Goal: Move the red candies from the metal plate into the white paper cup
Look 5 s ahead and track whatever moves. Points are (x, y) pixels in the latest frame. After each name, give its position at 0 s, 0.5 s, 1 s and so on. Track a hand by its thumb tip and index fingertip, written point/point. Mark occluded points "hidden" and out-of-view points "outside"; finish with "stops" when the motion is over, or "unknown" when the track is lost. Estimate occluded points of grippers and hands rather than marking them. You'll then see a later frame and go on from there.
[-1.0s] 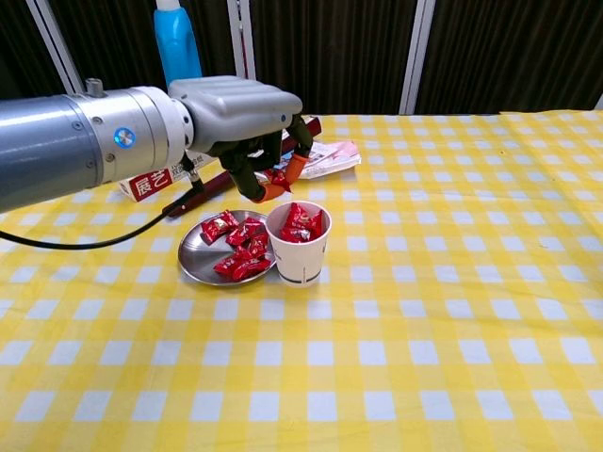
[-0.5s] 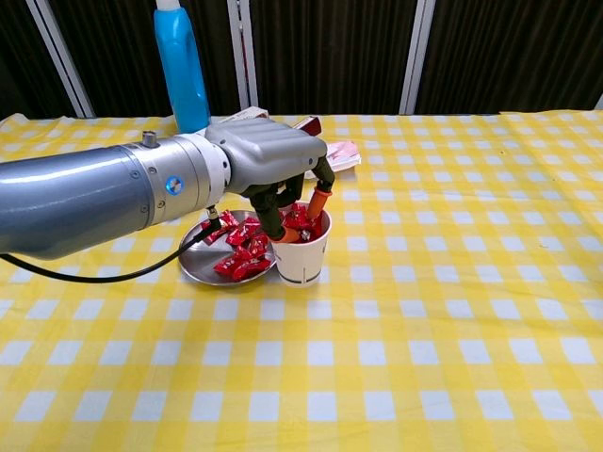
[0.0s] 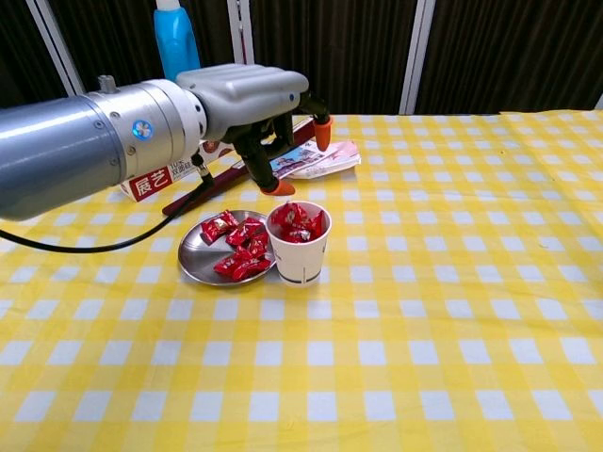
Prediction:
red wrapped candy: (232, 262) (232, 262) (232, 262) (232, 262) (229, 264) (224, 248) (261, 170) (311, 196) (314, 202) stops
robot hand: (293, 191)/(323, 150) (236, 192)/(262, 157) (207, 241)/(231, 212) (209, 271)/(235, 243) (221, 280)/(240, 250) (218, 259)/(233, 237) (254, 184)/(268, 160) (305, 212)/(319, 186) (285, 198)/(308, 163) (226, 155)/(254, 105) outside

